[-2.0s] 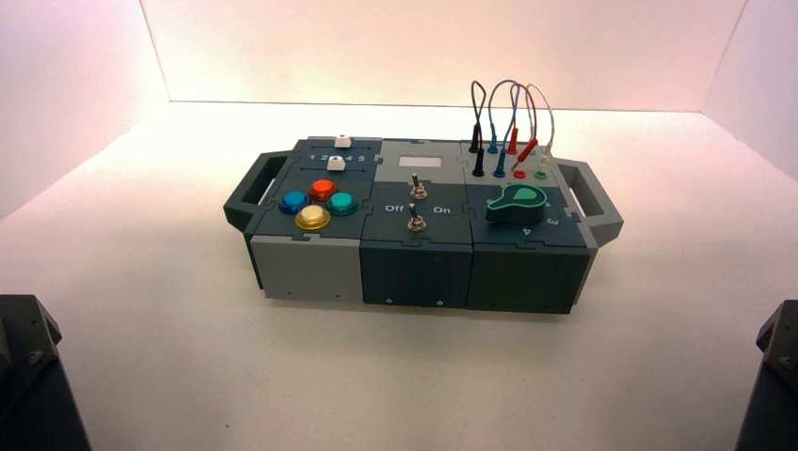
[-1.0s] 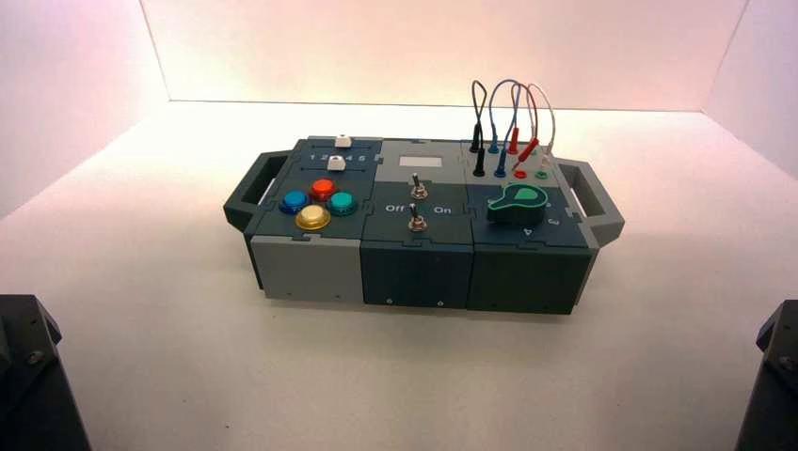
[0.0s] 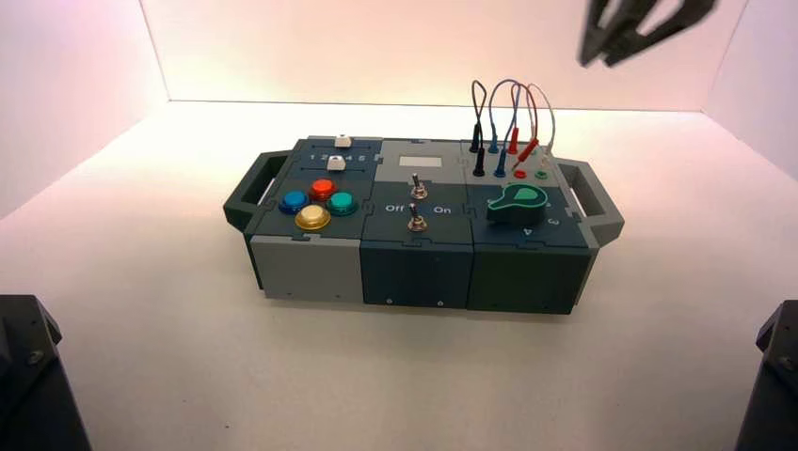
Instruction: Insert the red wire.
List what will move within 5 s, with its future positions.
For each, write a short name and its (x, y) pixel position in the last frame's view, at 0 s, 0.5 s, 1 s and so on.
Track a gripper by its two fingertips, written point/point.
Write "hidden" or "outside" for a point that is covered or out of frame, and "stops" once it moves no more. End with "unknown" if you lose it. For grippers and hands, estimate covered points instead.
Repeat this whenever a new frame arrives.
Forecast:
robot's right gripper: (571, 44)/(637, 53) (532, 91)/(599, 113) (511, 131)/(576, 151) (503, 139)/(566, 158) (499, 117)/(562, 133) (497, 131)/(558, 139) (526, 141)/(534, 141) (520, 135)/(528, 134) (527, 143)/(535, 141) (524, 141)/(531, 140) (533, 149)/(540, 147)

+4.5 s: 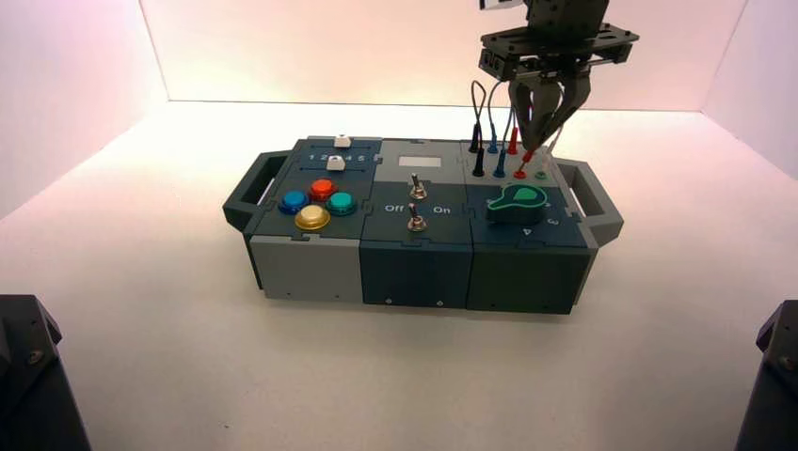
robot's right gripper: (524, 141)/(531, 140) (533, 149)/(540, 147) (527, 149)/(535, 147) (529, 152)/(537, 151) (531, 147)/(538, 146) (530, 149)/(536, 148) (529, 155)/(536, 154) stops

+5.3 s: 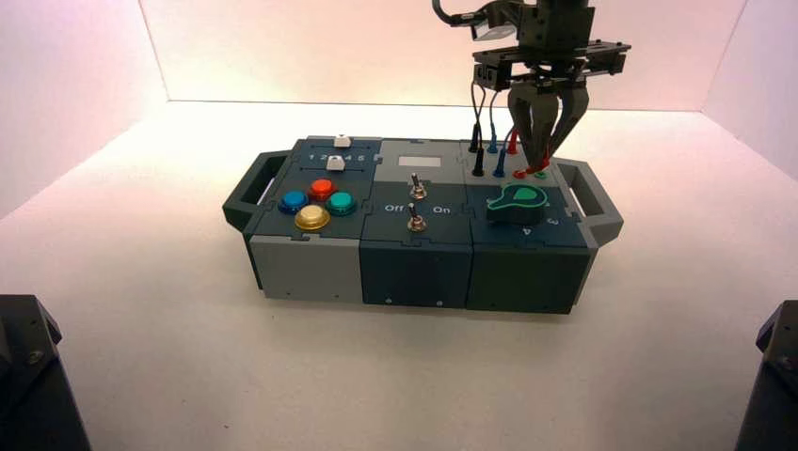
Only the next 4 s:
robot's right gripper: (529, 160)/(535, 159) (526, 155)/(531, 154) (519, 145)/(524, 144) (515, 144)/(519, 143) (515, 153)/(519, 153) (514, 153)/(519, 153) (511, 144)/(539, 140) (527, 79)/(557, 76) (571, 48)/(599, 43)

